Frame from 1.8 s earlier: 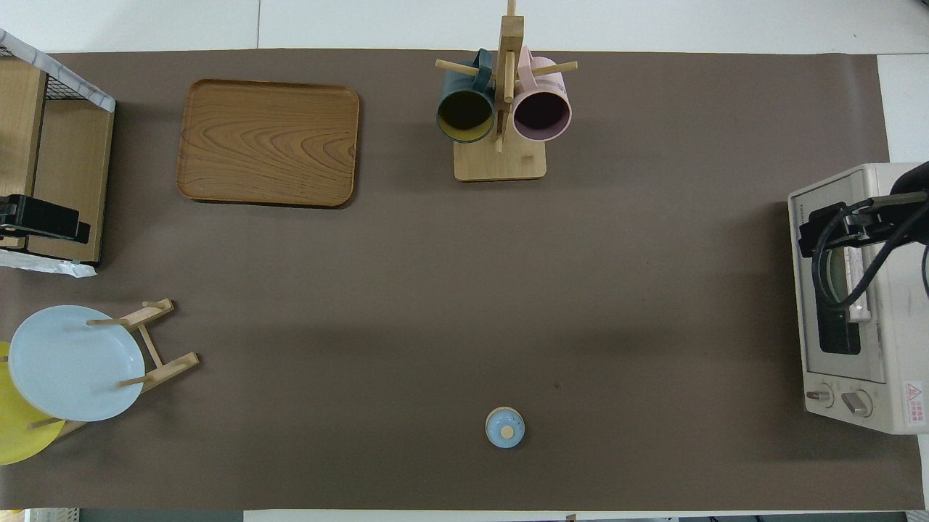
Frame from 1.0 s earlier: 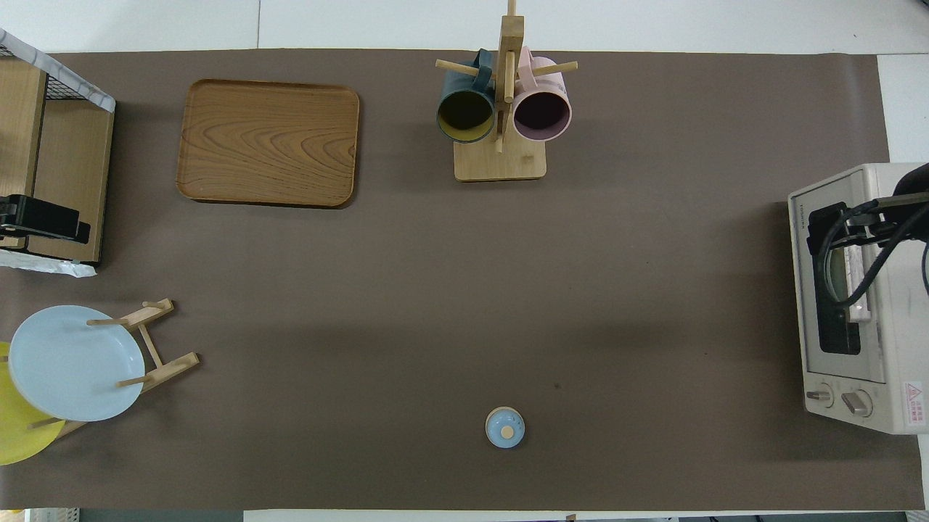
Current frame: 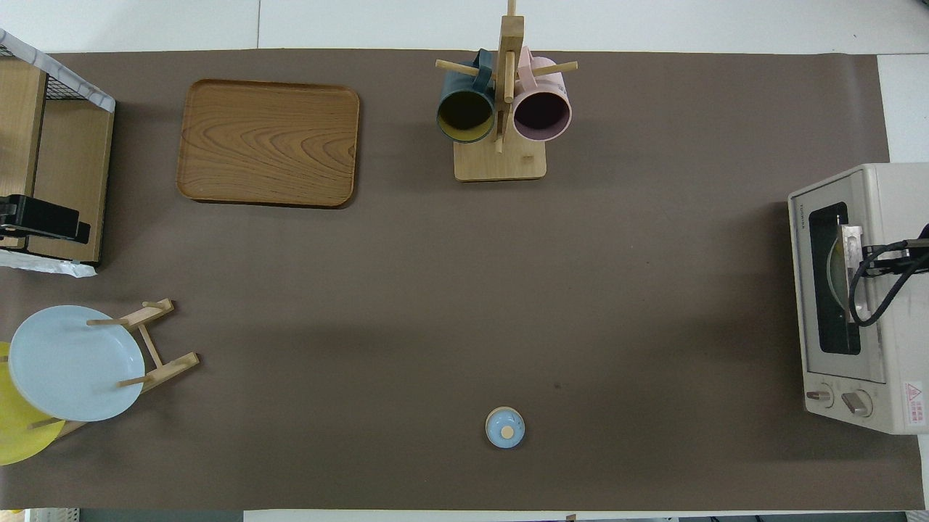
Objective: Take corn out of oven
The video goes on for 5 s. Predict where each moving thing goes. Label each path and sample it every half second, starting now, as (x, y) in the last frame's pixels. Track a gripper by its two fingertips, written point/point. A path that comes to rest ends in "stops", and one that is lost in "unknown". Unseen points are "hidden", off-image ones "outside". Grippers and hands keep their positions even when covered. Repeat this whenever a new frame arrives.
toaster oven door: (838, 274) (837, 274) (814, 276) (788, 278) (762, 282) (754, 284) stops
light green plate: (868, 277) (868, 277) hidden hidden hidden (868, 277) (868, 277) (842, 277) (819, 274) (812, 272) (809, 273)
yellow corn cob: hidden hidden hidden hidden hidden (853, 276) (853, 276) hidden hidden (804, 275) (801, 276)
robot's right gripper: (862, 272)/(862, 272) (861, 272)/(861, 272) (848, 270)/(847, 270) (760, 260)/(759, 260) (714, 249)/(714, 249) (690, 250)/(689, 250) (658, 240)/(658, 240) (754, 256)/(730, 253) (770, 282)/(744, 279) (763, 288)/(754, 287) (719, 277)/(716, 278)

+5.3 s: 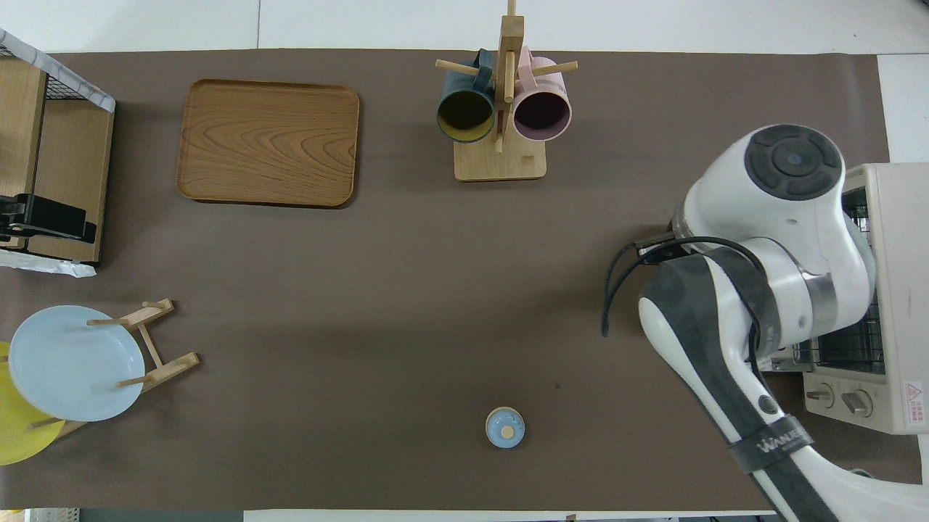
toaster oven door: (752, 284) (752, 284) (752, 284) (752, 284) (752, 284) (752, 284) (752, 284) (754, 284) (789, 279) (824, 275) (838, 274)
light green plate: hidden (493, 261) hidden hidden (475, 277) stops
yellow corn cob: hidden (572, 263) hidden hidden hidden (480, 277) (480, 277) (480, 277) (458, 264) (360, 213) (281, 164)
robot's left gripper: (83, 231)/(2, 230) (83, 231)/(3, 230) (85, 231)/(5, 230) (114, 232)/(35, 229) (195, 242)/(123, 231) (373, 259)/(311, 248) (478, 276)/(426, 261) (498, 271)/(450, 259) (480, 254)/(451, 250) (355, 182)/(323, 186) (261, 134)/(233, 139)
robot's right gripper: (660, 256)/(658, 256) (464, 253)/(463, 253) (427, 270)/(425, 270) (439, 260)/(418, 257) (532, 235)/(527, 235) (656, 267)/(655, 267) (685, 277)/(684, 277) (695, 277)/(694, 277) (767, 268)/(766, 268) (845, 274)/(844, 274) (878, 269)/(854, 274)

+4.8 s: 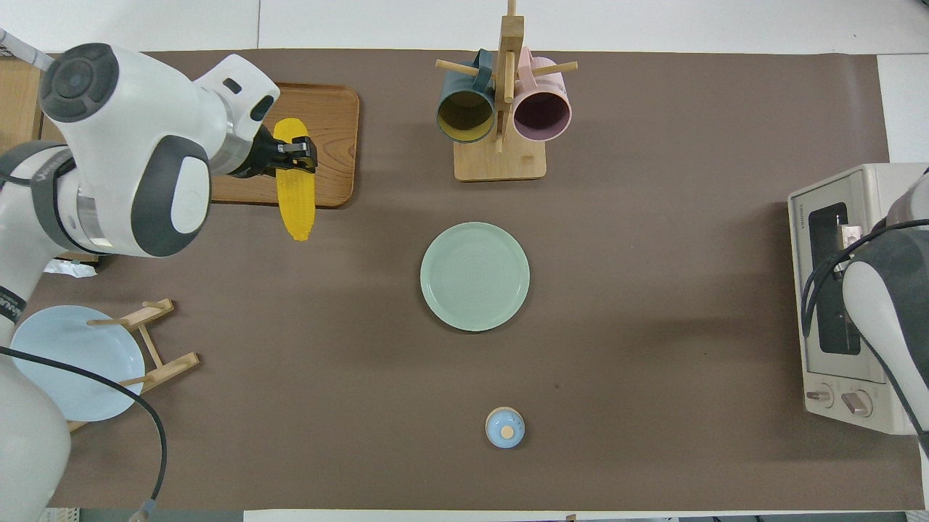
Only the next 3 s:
yellow corn cob: (295, 178) (262, 143) (260, 135) stops
robot's left gripper: (273, 151)/(244, 156) (266, 126)/(239, 130) (268, 121)/(242, 123) (263, 118)/(213, 122) (186, 135)/(119, 141) (85, 226)/outside (66, 260)/outside
robot's right gripper: (863, 279)/(861, 280) (884, 251)/(826, 262) (858, 243)/(785, 258) (848, 251)/(776, 263) (844, 250)/(772, 262) (848, 250)/(775, 260) (855, 243)/(779, 252)

